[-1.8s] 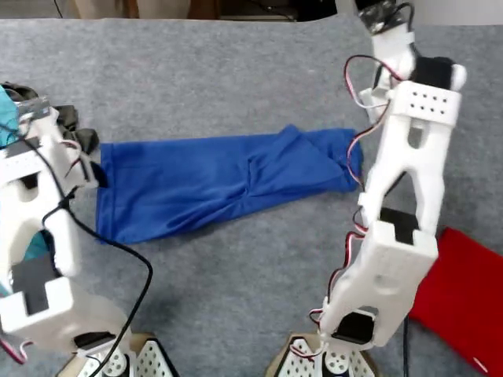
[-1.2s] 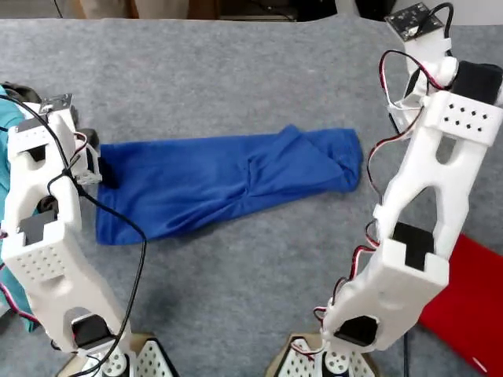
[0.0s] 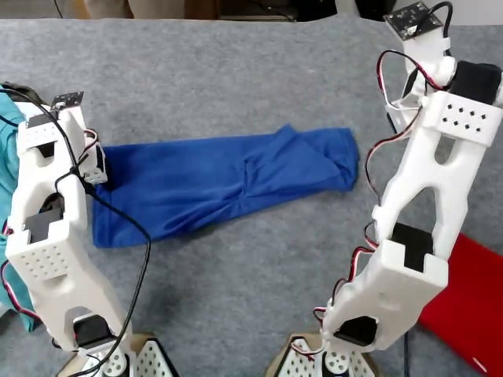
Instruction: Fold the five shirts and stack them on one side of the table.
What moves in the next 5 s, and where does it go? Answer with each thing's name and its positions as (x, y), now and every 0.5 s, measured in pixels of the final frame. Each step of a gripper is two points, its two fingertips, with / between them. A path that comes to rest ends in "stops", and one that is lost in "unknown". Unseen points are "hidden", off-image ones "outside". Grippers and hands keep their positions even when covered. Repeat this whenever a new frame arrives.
blue shirt: (212, 181) (204, 183) (207, 179) (229, 174) (253, 173) (265, 174) (271, 176) stops
left gripper: (94, 190)/(112, 187) (94, 193)/(104, 192) (110, 167)/(116, 165) (172, 156)/(179, 155) (231, 157)/(237, 156) (274, 161)/(280, 161) (309, 168)/(315, 168) (318, 170)/(325, 170) (318, 170)/(337, 167) (260, 152)/(277, 145) (171, 136)/(185, 127)
right gripper: (396, 135)/(413, 139) (396, 135)/(413, 139) (395, 136)/(412, 140) (396, 159)/(413, 163) (424, 192)/(442, 198) (440, 206)/(457, 214) (441, 206)/(459, 214) (442, 206)/(459, 214) (442, 206)/(459, 214) (413, 189)/(431, 194) (361, 167)/(378, 167)

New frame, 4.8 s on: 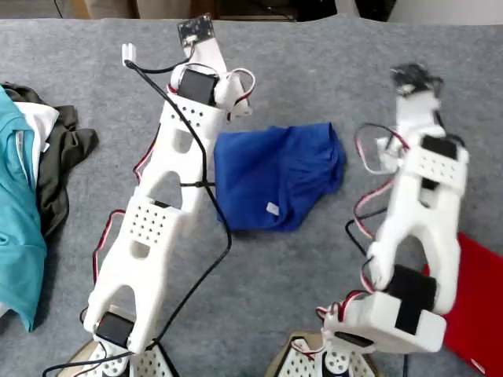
left gripper: (216, 138)/(229, 129) (103, 132)/(118, 123) (110, 142)/(124, 134) (118, 152)/(130, 145) (122, 152)/(134, 145) (136, 152)/(149, 146) (167, 151)/(179, 145) (198, 150)/(210, 145) (215, 147)/(226, 143) (211, 143)/(223, 139) (208, 139)/(220, 135)
right gripper: (392, 177)/(410, 179) (314, 153)/(330, 149) (305, 161)/(318, 157) (296, 169)/(307, 166) (330, 193)/(338, 191) (349, 209)/(356, 207) (344, 212)/(352, 211) (339, 216)/(348, 214) (338, 210)/(348, 207) (342, 187)/(352, 185) (345, 168)/(354, 165)

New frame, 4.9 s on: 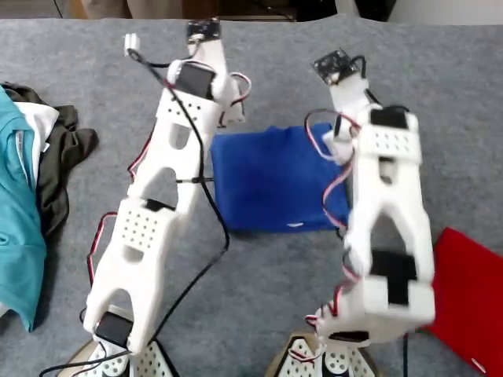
left gripper: (208, 139)/(220, 135) (206, 139)/(217, 135) (205, 140)/(215, 136) (203, 140)/(212, 136) (205, 144)/(214, 140) (202, 144)/(210, 140) (195, 142)/(203, 138) (172, 134)/(182, 129) (160, 131)/(171, 125) (161, 132)/(172, 127) (165, 133)/(174, 127)
right gripper: (346, 170)/(355, 167) (341, 163)/(350, 160) (335, 156)/(344, 153) (330, 149)/(339, 146) (326, 167)/(334, 164) (331, 193)/(340, 189) (331, 186)/(343, 183) (344, 228)/(359, 228) (342, 234)/(365, 237) (325, 201)/(358, 207) (322, 191)/(366, 205)

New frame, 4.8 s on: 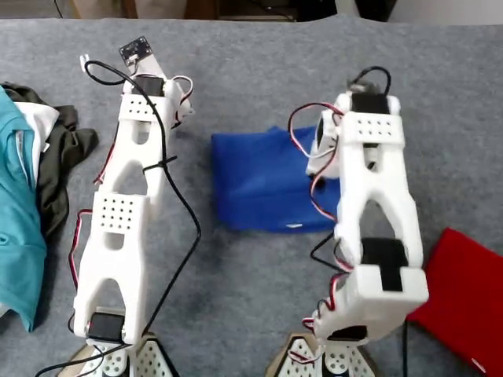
blue shirt: (281, 180) (281, 180) (281, 180) (281, 180) (281, 180) (281, 180) (279, 176) (290, 171) (332, 181) (392, 213) (441, 260)
right gripper: (316, 186)/(354, 193) (331, 198)/(385, 223) (326, 201)/(359, 228) (324, 200)/(349, 226) (327, 202)/(347, 223) (334, 206)/(344, 216) (338, 203)/(345, 208) (352, 194)/(358, 199) (388, 202)/(394, 207) (437, 238)/(442, 243) (477, 292)/(481, 298)

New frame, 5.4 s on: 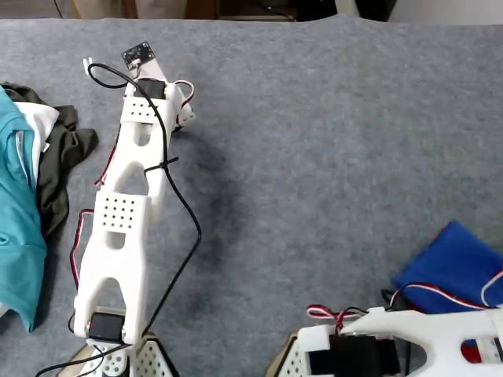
blue shirt: (468, 287) (468, 300) stops
teal shirt: (17, 216) (17, 216) (17, 216) (17, 216) (17, 216) (17, 216) (17, 216) (27, 207) (65, 196) (169, 204) (199, 212)
white shirt: (24, 181) (24, 181) (24, 181) (24, 181) (24, 181) (24, 181) (24, 181) hidden hidden (46, 206) (47, 206)
left gripper: (167, 136)/(176, 130) (167, 136)/(176, 130) (165, 135)/(175, 130) (122, 131)/(133, 124) outside outside outside outside (71, 151)/(80, 148) (177, 183)/(188, 181) (189, 205)/(210, 202)
right gripper: (491, 330)/(494, 336) (489, 338)/(494, 351) (484, 311)/(491, 331) (424, 252)/(440, 273) (346, 177)/(372, 192) (294, 138)/(323, 147) (277, 127)/(307, 135) (297, 121)/(327, 131) (336, 118)/(365, 130) (380, 119)/(407, 133) (372, 122)/(398, 132)

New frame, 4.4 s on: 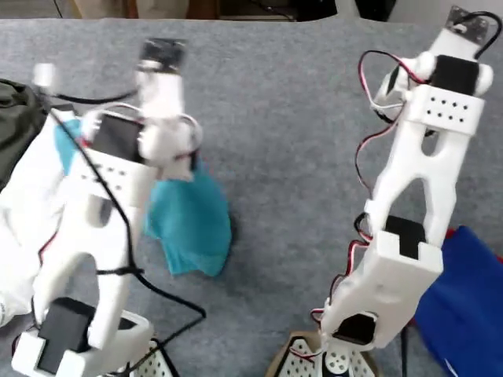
teal shirt: (163, 203) (193, 211) (223, 219) (227, 221) (226, 221) (225, 221) (225, 221) (225, 221) (225, 221) (226, 223) (228, 225)
left gripper: (174, 179)/(184, 177) (187, 200)/(206, 198) (199, 222)/(228, 219) (151, 236)/(182, 228) (89, 249)/(119, 234) (52, 256)/(81, 238) (51, 257)/(81, 239) (50, 257)/(80, 240) (51, 258)/(81, 241) stops
right gripper: (382, 119)/(409, 134) (373, 122)/(399, 132) (365, 125)/(390, 131) (307, 136)/(329, 138) (236, 148)/(254, 147) (204, 155)/(218, 152) (229, 154)/(242, 150) (231, 156)/(242, 152) (207, 163)/(217, 159) (218, 167)/(230, 163) (242, 171)/(258, 167)

